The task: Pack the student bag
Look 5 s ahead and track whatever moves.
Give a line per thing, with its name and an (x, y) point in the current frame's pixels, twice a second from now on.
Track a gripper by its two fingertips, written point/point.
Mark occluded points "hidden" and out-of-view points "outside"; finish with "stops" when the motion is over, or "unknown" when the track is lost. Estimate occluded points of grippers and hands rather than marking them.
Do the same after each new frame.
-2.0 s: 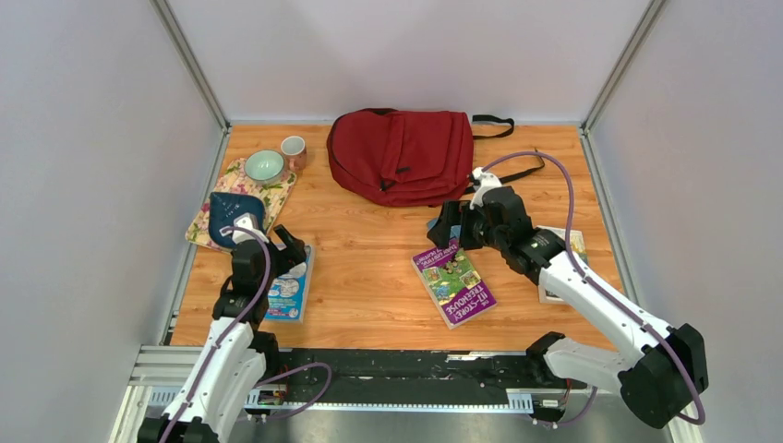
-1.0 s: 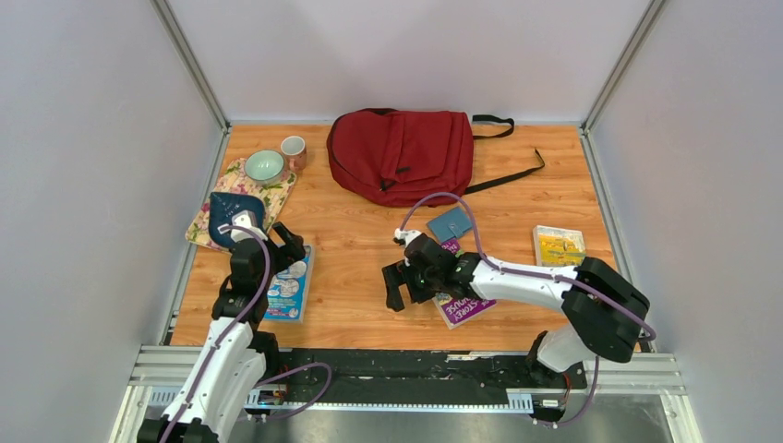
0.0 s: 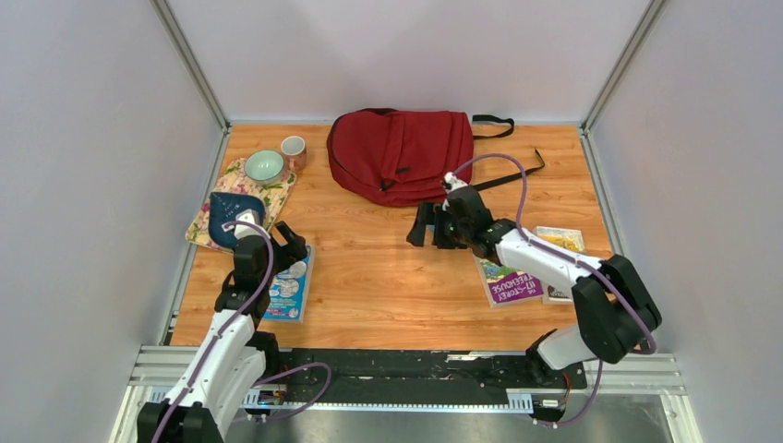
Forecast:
red backpack: (401, 157) (401, 157) (401, 157) (401, 157) (401, 157) (401, 157) (401, 157) (401, 157) (401, 154) (404, 147) (418, 208)
small blue wallet: (449, 225) hidden hidden hidden (478, 202) (478, 202) hidden (478, 202) stops
left gripper: (305, 252)/(280, 223) (305, 255)/(279, 226) (305, 255)/(280, 227) (306, 257)/(281, 229) (306, 259)/(281, 231) (306, 259)/(281, 231) (306, 259)/(281, 231) (306, 259)/(280, 231) (306, 255)/(282, 227) (309, 232)/(283, 203) (335, 180)/(301, 151)
right gripper: (410, 242)/(423, 204) (406, 236)/(415, 200) (437, 219)/(449, 183) (436, 218)/(453, 182) (443, 238)/(459, 202) (448, 204)/(468, 171) (446, 220)/(433, 188) (433, 224)/(418, 192) (429, 202)/(424, 192) (435, 167)/(430, 160) (460, 233)/(456, 228)

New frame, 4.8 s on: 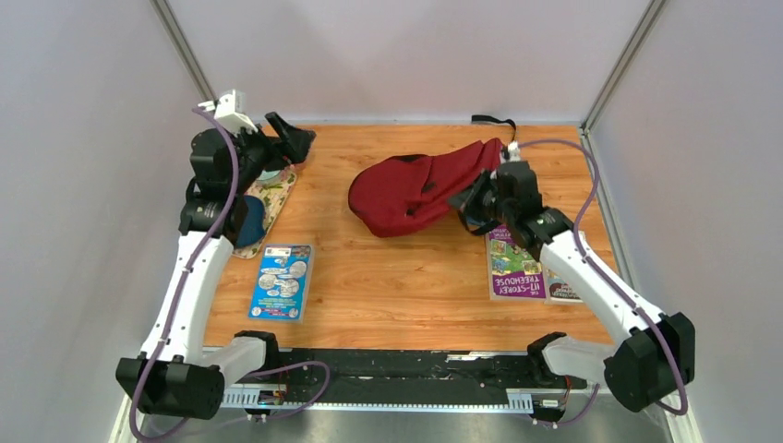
red backpack: (418, 190) (418, 244) (418, 245) (418, 246) (418, 247) (418, 248) (418, 248) (417, 240) (416, 228) stops
left gripper: (311, 142)/(272, 115) (383, 255)/(358, 222) (401, 294)/(406, 254) (417, 298)/(426, 259) (423, 299)/(433, 266) (422, 300)/(428, 285) (424, 301)/(428, 294) (405, 299)/(409, 293) (378, 296)/(382, 293) (388, 295)/(393, 290) (395, 295)/(400, 290)
right gripper: (455, 206)/(451, 199) (468, 288)/(466, 283) (466, 289)/(464, 285) (465, 291)/(463, 287) (465, 292)/(462, 288) (466, 292)/(463, 289) (466, 292)/(464, 289) (469, 279)/(467, 275) (473, 262)/(471, 257) (472, 282)/(460, 268) (449, 297)/(434, 274)

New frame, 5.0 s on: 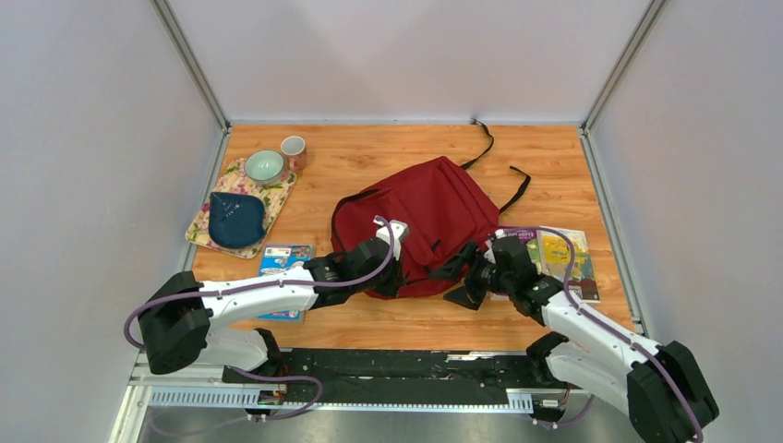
red backpack: (416, 229) (415, 230) (412, 228) (409, 221) (406, 214) (403, 214) (401, 219) stops
left gripper: (395, 295)/(400, 290) (397, 291)/(402, 286) (392, 286)/(396, 282) (387, 285)/(390, 279) (381, 283)/(384, 277) (395, 284)/(397, 279) (412, 286)/(415, 281) (412, 286)/(415, 281) (412, 286)/(415, 281) (410, 286)/(412, 281) (396, 284)/(399, 279)
right gripper: (447, 297)/(432, 274) (433, 297)/(420, 276) (429, 280)/(426, 275) (437, 265)/(435, 259) (445, 249)/(444, 243) (449, 236)/(454, 217) (458, 230)/(470, 190) (461, 279)/(445, 261) (446, 275)/(429, 257) (439, 273)/(431, 263) (436, 269)/(432, 263)

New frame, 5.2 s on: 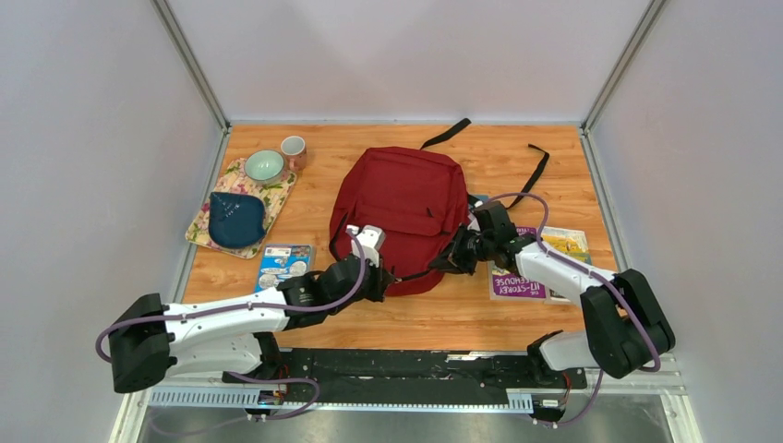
left gripper: (390, 283)/(393, 278) (363, 277)/(365, 272) (389, 286)/(392, 281) (401, 288)/(404, 283) (401, 288)/(404, 283) (395, 285)/(397, 280) (364, 275)/(366, 270) (370, 279)/(372, 274) (388, 280)/(390, 276) (390, 280)/(392, 275) (369, 272)/(371, 267)
right gripper: (434, 267)/(432, 263) (439, 256)/(437, 253) (443, 236)/(439, 230) (464, 256)/(447, 244) (445, 280)/(431, 266) (433, 277)/(429, 272) (439, 270)/(436, 265) (445, 272)/(437, 261) (442, 301)/(428, 281) (436, 297)/(424, 277) (431, 293)/(428, 288)

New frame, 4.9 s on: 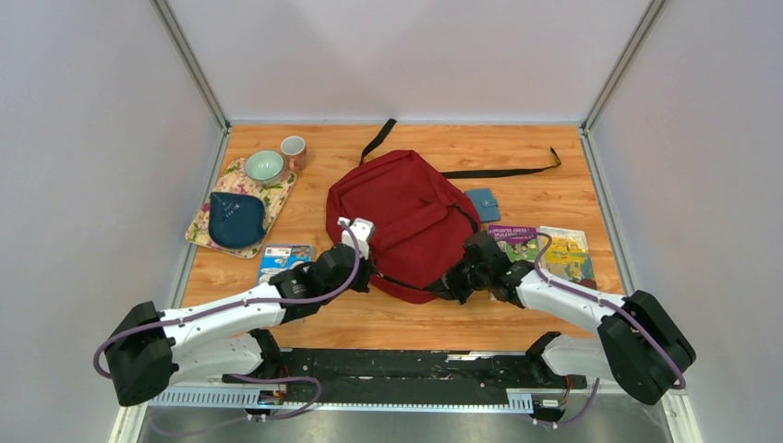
left gripper: (371, 273)/(373, 268) (355, 266)/(357, 261) (346, 276)/(352, 239) (331, 279)/(331, 239) (302, 278)/(296, 238) (284, 278)/(273, 239) (283, 278)/(269, 240) (290, 278)/(273, 243) (298, 279)/(279, 245) (282, 277)/(266, 242) (285, 277)/(269, 243)
right gripper: (432, 292)/(428, 288) (426, 294)/(423, 289) (393, 291)/(405, 247) (435, 265)/(452, 227) (403, 274)/(418, 231) (394, 274)/(406, 229) (393, 276)/(402, 231) (365, 289)/(374, 241) (329, 296)/(338, 246) (321, 298)/(331, 248) (317, 292)/(328, 243)

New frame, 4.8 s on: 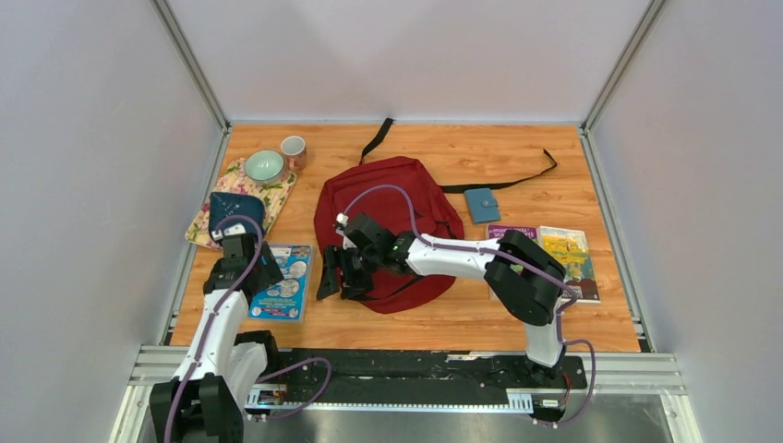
light blue picture book: (281, 283) (294, 279) (305, 278) (308, 276) (311, 271) (315, 258) (319, 244) (327, 240) (330, 239) (330, 238) (322, 223)
left gripper: (281, 277)/(267, 242) (291, 279)/(271, 245) (300, 283)/(276, 251) (301, 282)/(276, 252) (302, 277)/(280, 250) (302, 264)/(290, 242) (302, 251)/(300, 235) (306, 244)/(315, 229) (318, 237)/(323, 230) (319, 235)/(323, 230) (311, 224)/(315, 218)
right gripper: (319, 297)/(329, 247) (315, 285)/(327, 237) (317, 291)/(324, 246) (324, 293)/(329, 261) (330, 290)/(334, 270) (334, 277)/(338, 263) (337, 265)/(342, 257) (344, 261)/(348, 256) (351, 263)/(355, 258) (374, 252)/(397, 215) (372, 263)/(375, 237)

